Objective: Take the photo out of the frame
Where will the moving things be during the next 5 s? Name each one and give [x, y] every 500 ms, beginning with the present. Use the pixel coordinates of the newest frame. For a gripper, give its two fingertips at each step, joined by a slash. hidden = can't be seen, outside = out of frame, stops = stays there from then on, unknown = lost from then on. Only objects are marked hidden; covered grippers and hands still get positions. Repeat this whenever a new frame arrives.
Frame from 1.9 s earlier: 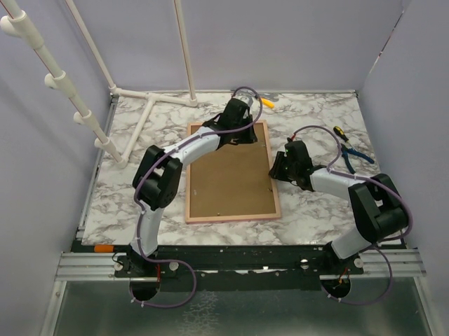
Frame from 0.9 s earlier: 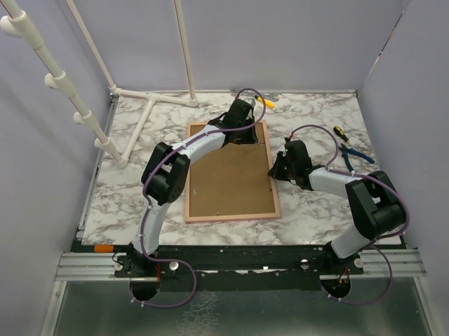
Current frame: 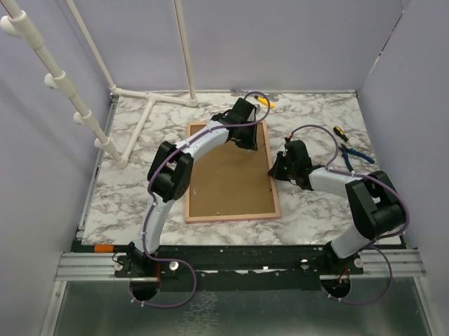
small clear-handled screwdriver: [255, 150] [251, 156] [240, 162] [227, 165] [220, 171] [222, 175] [222, 176] [223, 178] stops
robot's left gripper: [255, 149]/[256, 149] [251, 159]/[252, 159] [242, 161]/[244, 162] [227, 163]/[229, 163] [220, 169]/[222, 169] [224, 175]/[225, 175] [224, 177]/[226, 178] [226, 177]/[228, 177] [227, 175]/[229, 176] [224, 170]/[231, 171] [224, 174]/[231, 176]
robot's right gripper: [270, 173]/[272, 174] [270, 173]/[272, 174] [266, 160]/[272, 160] [252, 152]/[264, 144] [238, 173]/[247, 146] [232, 176]/[233, 157] [231, 171]/[232, 164] [229, 174]/[229, 170] [229, 175]/[229, 175] stops

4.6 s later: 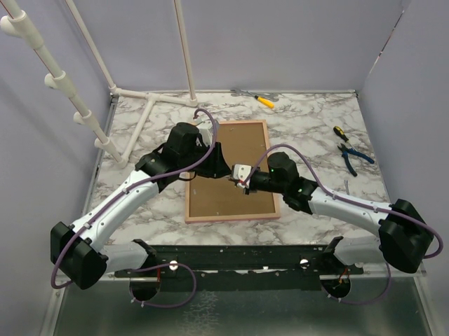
small clear-handled screwdriver: [227, 175] [227, 177] [226, 177] [226, 171] [232, 162] [242, 150] [250, 142] [253, 142] stops
robot's left gripper: [224, 170]/[231, 172] [225, 175]/[231, 176] [228, 175]/[229, 176] [228, 169]/[230, 169] [232, 163]/[234, 163] [244, 148]/[245, 148] [252, 139]/[253, 139] [254, 140]/[255, 140] [255, 140]/[257, 140] [256, 145]/[257, 145] [255, 144]/[256, 144]
robot's right gripper: [228, 178]/[228, 178] [229, 177]/[229, 177] [228, 179]/[229, 175] [235, 183]/[241, 167] [273, 146]/[293, 144] [273, 155]/[283, 158] [269, 165]/[275, 167] [269, 167]/[272, 169] stops

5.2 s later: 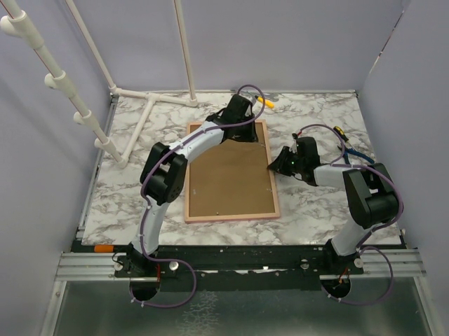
small clear-handled screwdriver: [254, 141] [253, 139] [253, 139] [253, 140] [253, 141] [252, 141] [252, 142] [250, 143] [248, 148] [244, 157] [243, 168]
robot's left gripper: [256, 140]/[257, 140] [256, 135]/[257, 135] [254, 137]/[255, 137] [255, 139]/[256, 139] [254, 140]/[256, 140] [254, 141]/[255, 141] [253, 142]/[255, 142] [251, 144]/[253, 144] [250, 148]/[251, 148] [244, 158]/[245, 158] [244, 167]/[246, 167]
robot's right gripper: [269, 168]/[271, 168] [268, 168]/[271, 169] [268, 168]/[271, 169] [268, 168]/[271, 168] [268, 167]/[271, 168] [268, 167]/[271, 168] [268, 167]/[270, 168] [267, 167]/[270, 168] [266, 165]/[272, 167] [269, 168]/[282, 172] [273, 172]/[292, 178]

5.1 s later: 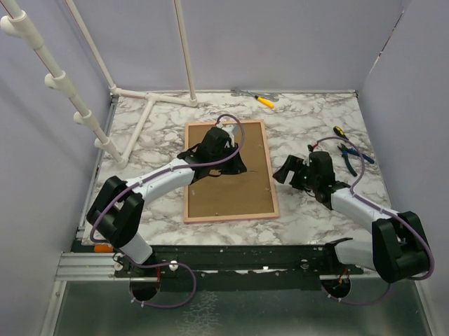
small clear-handled screwdriver: [243, 171] [251, 179] [251, 178] [253, 181] [255, 183] [256, 183] stops
robot's left gripper: [245, 169]/[246, 169] [253, 177]/[254, 177] [253, 177]/[254, 177] [255, 179]/[257, 179] [256, 182]/[258, 182] [258, 182]/[260, 182] stops
robot's right gripper: [274, 175]/[292, 181] [274, 184]/[285, 187] [272, 189]/[281, 191] [272, 184]/[278, 186] [271, 181]/[276, 183] [270, 178]/[275, 179] stops

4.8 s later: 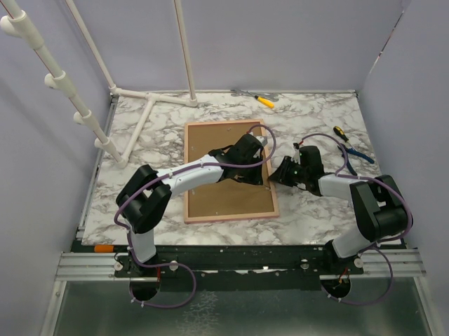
small clear-handled screwdriver: [258, 184] [258, 184] [258, 186] [258, 187] [257, 190] [256, 196] [251, 196] [255, 192] stops
robot's left gripper: [260, 184]/[262, 184] [260, 184]/[262, 184] [260, 184]/[262, 185] [260, 186]/[261, 186] [258, 191]/[260, 191] [257, 196]/[259, 197] [251, 195]/[253, 195] [257, 192]/[259, 193] stops

